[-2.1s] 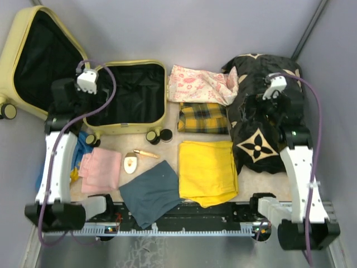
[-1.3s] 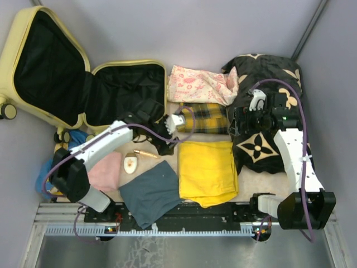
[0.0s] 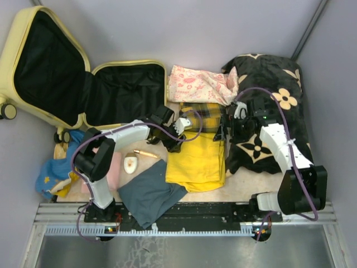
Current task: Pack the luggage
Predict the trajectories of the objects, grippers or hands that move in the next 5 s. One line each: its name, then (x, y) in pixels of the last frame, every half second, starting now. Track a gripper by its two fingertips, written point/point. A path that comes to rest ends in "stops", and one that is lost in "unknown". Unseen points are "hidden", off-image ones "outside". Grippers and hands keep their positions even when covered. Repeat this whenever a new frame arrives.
folded yellow cloth: (196, 161) (196, 161) (196, 161) (196, 161) (196, 161) (196, 161) (198, 157) (191, 132) (164, 102) (140, 88) (138, 96)
black flower-patterned blanket: (268, 114) (268, 114) (277, 118) (280, 119) stops
robot's left gripper: (175, 142)/(179, 151) (165, 145)/(175, 155) (163, 152)/(173, 160) (163, 154)/(172, 159) (170, 158)/(177, 161) (171, 159)/(177, 161) (177, 157)/(177, 157) (171, 125)/(171, 125) (136, 89)/(136, 89) (114, 90)/(114, 90) (119, 101)/(119, 101)
robot's right gripper: (214, 140)/(229, 141) (209, 147)/(227, 150) (224, 148)/(240, 153) (214, 152)/(228, 157) (213, 152)/(221, 155) (214, 157)/(222, 161) (220, 160)/(221, 160) (219, 127)/(219, 127) (182, 83)/(183, 83) (153, 87)/(154, 87) (154, 97)/(155, 97)

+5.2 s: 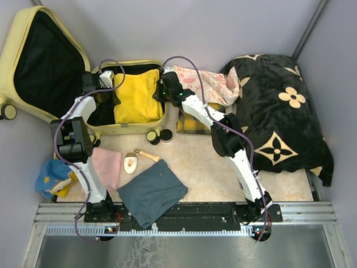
folded grey-blue cloth: (152, 193) (152, 193) (152, 193) (152, 193) (152, 193) (152, 193) (158, 188) (179, 171) (187, 162) (187, 163) (187, 166)
robot's left gripper: (119, 102)/(119, 102) (120, 107)/(121, 107) (117, 106)/(126, 108) (109, 93)/(123, 98) (137, 105)/(145, 117) (155, 161)/(151, 175) (161, 177)/(158, 184) (192, 149)/(190, 156) (168, 139)/(171, 150) (153, 158)/(163, 162) (154, 173)/(165, 173)
robot's right gripper: (155, 98)/(156, 98) (151, 100)/(159, 99) (147, 102)/(163, 99) (184, 95)/(198, 93) (205, 115)/(219, 114) (202, 138)/(214, 136) (208, 135)/(221, 135) (212, 140)/(225, 141) (208, 148)/(221, 149) (202, 156)/(210, 155) (203, 162)/(215, 162)

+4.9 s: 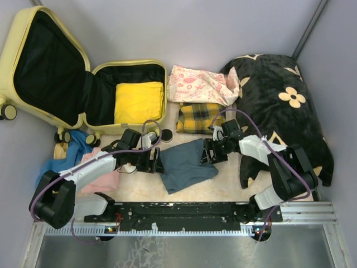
folded grey-blue cloth: (187, 166) (187, 166) (189, 165) (188, 146) (172, 111) (144, 99) (137, 106) (138, 108) stops
robot's left gripper: (155, 172)/(166, 172) (157, 173)/(168, 172) (167, 171)/(168, 171) (174, 153)/(174, 153) (152, 105)/(152, 105) (121, 96)/(121, 96) (124, 107)/(124, 107) (124, 108)/(124, 108) (115, 106)/(127, 107) (93, 110)/(106, 116) (101, 162)/(108, 169)
robot's right gripper: (201, 163)/(211, 163) (203, 163)/(212, 163) (209, 166)/(209, 166) (213, 154)/(213, 154) (196, 108)/(196, 108) (154, 101)/(154, 101) (156, 110)/(156, 110) (159, 108)/(159, 108) (150, 112)/(161, 106) (162, 106)/(177, 98) (173, 116)/(187, 108)

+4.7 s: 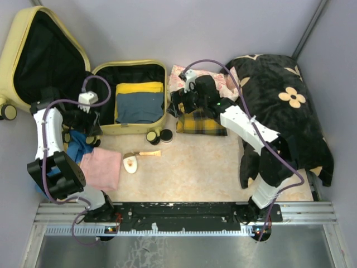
folded pink cloth: (101, 170) (102, 169) (108, 165) (113, 162) (113, 162) (114, 161) (116, 160) (120, 160) stops
white bottle with gold cap: (131, 163) (131, 163) (135, 163) (138, 164) (138, 164) (139, 164) (140, 164) (143, 165) stops
robot's left gripper: (91, 125)/(103, 133) (103, 168)/(109, 175) (117, 162)/(121, 169) (92, 152)/(106, 156) (90, 163)/(105, 162) (94, 160)/(106, 161) (101, 158)/(113, 162) (108, 156)/(121, 163) (94, 159)/(108, 163) (97, 155)/(111, 159) (102, 166)/(114, 168)
robot's right gripper: (167, 111)/(182, 103) (174, 117)/(188, 109) (177, 116)/(192, 109) (180, 117)/(195, 110) (184, 113)/(200, 108) (186, 113)/(202, 109) (186, 112)/(201, 109) (186, 113)/(201, 110) (187, 114)/(202, 111) stops

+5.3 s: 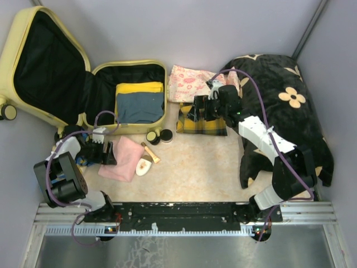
folded pink cloth: (121, 159) (121, 158) (117, 152) (114, 123) (108, 102) (104, 110) stops
yellow and black plaid cloth: (202, 119) (202, 119) (202, 119) (202, 119) (202, 119) (202, 119) (202, 119) (202, 119) (203, 125) (205, 142) (206, 145)
robot's left gripper: (104, 160)/(117, 163) (112, 155)/(116, 156) (111, 157)/(111, 157) (108, 114)/(108, 114) (104, 103)/(104, 103) (97, 114)/(97, 114) (87, 104)/(104, 107) (103, 85)/(120, 93) (120, 91)/(133, 102) (152, 112)/(159, 127) (195, 117)/(200, 128)
robot's right gripper: (187, 115)/(202, 113) (187, 115)/(202, 113) (187, 115)/(202, 113) (187, 115)/(202, 113) (188, 114)/(203, 112) (191, 115)/(206, 112) (197, 110)/(211, 104) (195, 104)/(207, 98) (195, 122)/(203, 118) (197, 144)/(206, 140) (215, 124)/(226, 121)

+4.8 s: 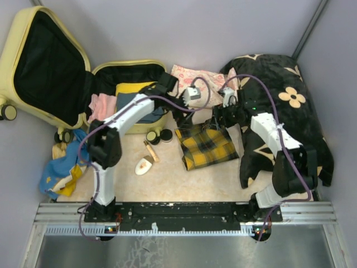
yellow and black plaid cloth: (206, 145) (206, 145) (205, 142) (208, 141) (209, 134) (202, 112) (161, 85) (134, 67) (142, 74) (141, 85) (141, 85)
robot's left gripper: (189, 114)/(193, 127) (194, 124)/(199, 134) (196, 125)/(200, 131) (204, 135)/(205, 136) (205, 129)/(206, 129) (199, 106)/(200, 107) (144, 65)/(145, 66) (131, 58)/(132, 59) (135, 75)/(136, 75) (133, 85)/(135, 84) (109, 75)/(125, 76)
robot's right gripper: (208, 128)/(218, 124) (217, 132)/(226, 131) (217, 134)/(223, 133) (216, 132)/(223, 131) (214, 119)/(226, 116) (221, 97)/(236, 95) (223, 88)/(238, 87) (222, 88)/(237, 87) (225, 85)/(241, 83) (221, 88)/(237, 86) (211, 87)/(225, 83)

